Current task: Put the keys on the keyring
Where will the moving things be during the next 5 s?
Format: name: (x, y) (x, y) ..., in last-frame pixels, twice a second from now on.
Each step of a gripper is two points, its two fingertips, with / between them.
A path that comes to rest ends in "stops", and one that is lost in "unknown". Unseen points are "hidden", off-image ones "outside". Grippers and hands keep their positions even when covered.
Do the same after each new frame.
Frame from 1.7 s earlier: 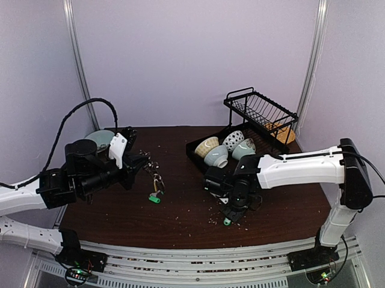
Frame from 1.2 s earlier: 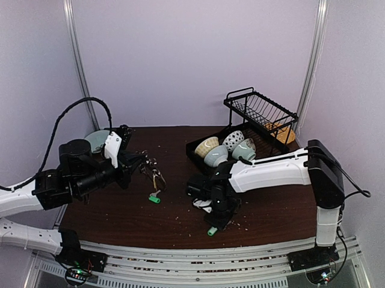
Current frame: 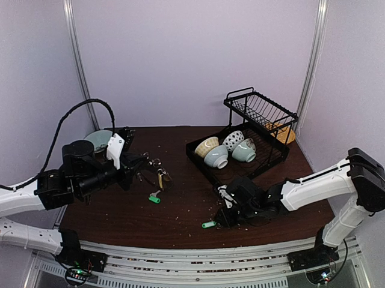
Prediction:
large metal keyring with keys: (154, 172) (155, 173) (155, 173) (154, 173) (164, 179) (178, 185) (184, 182) (187, 183) (191, 191) stops
key with green tag: (212, 224) (211, 224) (209, 224) (209, 215) (207, 202) (197, 186) (189, 179) (192, 179) (200, 179) (196, 176) (199, 177)
left gripper: (147, 158)/(146, 160) (147, 158)/(146, 161) (147, 158)/(147, 161) (148, 159)/(147, 161) (158, 165)/(158, 168) (173, 170)/(172, 172) (181, 167)/(181, 169) (184, 168)/(184, 170) (186, 173)/(186, 175) (190, 174)/(190, 176) (189, 174)/(189, 176)
right gripper: (216, 220)/(220, 225) (216, 221)/(219, 225) (215, 223)/(217, 225) (213, 213)/(215, 215) (212, 196)/(213, 198) (203, 183)/(204, 185) (195, 173)/(196, 175) (197, 170)/(198, 172) (204, 172)/(205, 173) (200, 171)/(201, 173) (203, 173)/(205, 174)

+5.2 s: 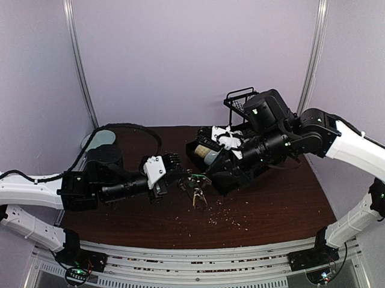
large metal keyring with keys: (193, 190) (193, 190) (181, 185) (181, 185) (180, 185) (179, 184) (179, 186) (180, 184) (176, 185) stops
key with green tag: (201, 178) (224, 204) (224, 204) (224, 203) (223, 202) (222, 201) (217, 203) (224, 223) (220, 236) (217, 235) (215, 220)
left gripper: (189, 173)/(189, 176) (189, 171)/(189, 173) (181, 169)/(181, 171) (180, 169)/(180, 171) (179, 169)/(179, 171) (178, 169)/(178, 172) (177, 170)/(177, 173) (173, 169)/(173, 171) (171, 168)/(171, 170) stops
right gripper: (205, 173)/(207, 175) (208, 173)/(213, 178) (230, 193)/(245, 202) (227, 205)/(234, 210) (225, 205)/(231, 210) (224, 205)/(228, 210) (221, 200)/(226, 204) (227, 219)/(229, 220) (223, 231)/(225, 232) (219, 228)/(223, 230) (215, 208)/(222, 212)

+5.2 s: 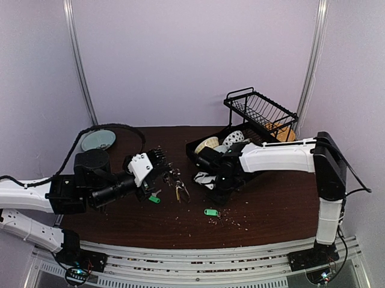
large metal keyring with keys: (176, 184) (177, 184) (177, 184) (174, 184) (174, 184) (175, 184) (186, 195) (193, 200) (194, 200) (191, 195) (190, 194)
key with green tag: (214, 214) (213, 213) (212, 213) (210, 210) (211, 209) (211, 206) (214, 198) (211, 181) (199, 189) (195, 185) (193, 186)
left gripper: (170, 167)/(170, 169) (169, 167)/(169, 169) (169, 167)/(169, 169) (168, 167)/(168, 169) (168, 167)/(168, 169) (168, 167)/(168, 170) (180, 180)/(180, 182) (187, 183)/(187, 186) (190, 182)/(190, 184) (189, 178)/(189, 180) (189, 178)/(189, 180)
right gripper: (213, 200)/(221, 205) (214, 207)/(223, 213) (215, 213)/(225, 221) (213, 213)/(222, 223) (213, 210)/(219, 217) (214, 201)/(216, 204) (216, 191)/(217, 193) (213, 173)/(214, 175) (201, 183)/(203, 184) (197, 179)/(198, 181) (196, 179)/(197, 181)

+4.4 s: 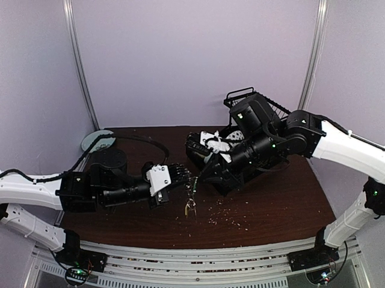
large metal keyring with keys: (191, 196) (190, 195) (188, 194) (188, 193) (188, 193) (187, 193) (187, 193) (188, 194) (186, 194) (185, 192) (184, 190)
right gripper: (197, 179)/(199, 181) (196, 179)/(197, 181) (195, 179)/(196, 181) (194, 179)/(195, 181) (194, 179)/(195, 181) (193, 177)/(195, 181) (192, 176)/(193, 178) (192, 175)/(193, 177) (192, 175)/(193, 177) (190, 175)/(191, 177) (191, 167)/(192, 172)

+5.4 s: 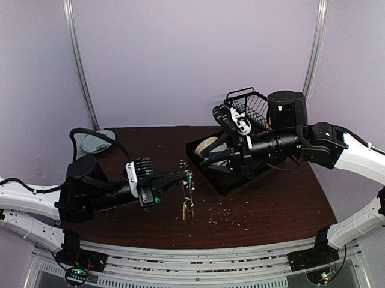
large metal keyring with keys: (187, 191) (190, 191) (191, 192) (193, 192) (195, 194) (211, 224) (221, 241) stops
key with green tag: (190, 181) (192, 182) (194, 182) (195, 183) (196, 185) (229, 222) (248, 244) stops
left gripper: (187, 173)/(187, 176) (188, 174)/(188, 176) (189, 173)/(189, 175) (189, 173)/(189, 175) (184, 167)/(188, 177) (180, 162)/(186, 175) (180, 182)/(187, 194) (179, 210)/(185, 219) (179, 208)/(187, 218) stops
right gripper: (201, 153)/(200, 165) (192, 161)/(194, 173) (191, 162)/(192, 172) (190, 167)/(191, 171) (194, 173)/(195, 175) (199, 174)/(204, 178) (222, 194)/(233, 199) (235, 223)/(250, 229) (234, 235)/(246, 243) (233, 239)/(244, 247) (232, 239)/(239, 245)

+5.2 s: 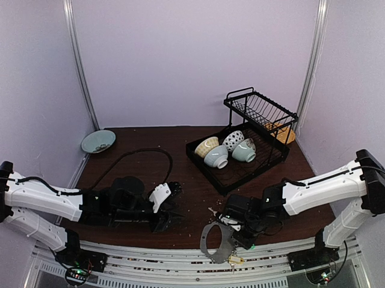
large metal keyring with keys: (220, 241) (212, 232) (191, 219) (198, 222) (196, 221) (197, 215) (198, 214) (195, 212) (192, 207) (194, 202) (196, 203)
key with green tag: (249, 245) (223, 231) (203, 212) (205, 213) (205, 212) (204, 209) (203, 209) (202, 206) (199, 201) (199, 195) (202, 195)
left gripper: (178, 206)/(186, 217) (180, 200)/(187, 211) (199, 192)/(201, 203) (197, 194)/(198, 204) (190, 196)/(192, 207) (188, 195)/(192, 208) (198, 195)/(199, 202) (200, 193)/(201, 196) (195, 188)/(195, 191) (191, 184)/(191, 187) (191, 182)/(191, 185)
right gripper: (232, 239)/(237, 244) (221, 220)/(224, 223) (202, 203)/(204, 205) (202, 204)/(204, 206) (202, 203)/(204, 205) (201, 201)/(203, 203) (201, 200)/(203, 202) (200, 197)/(202, 199) (200, 186)/(201, 192) (202, 174)/(202, 185) (194, 179)/(196, 186)

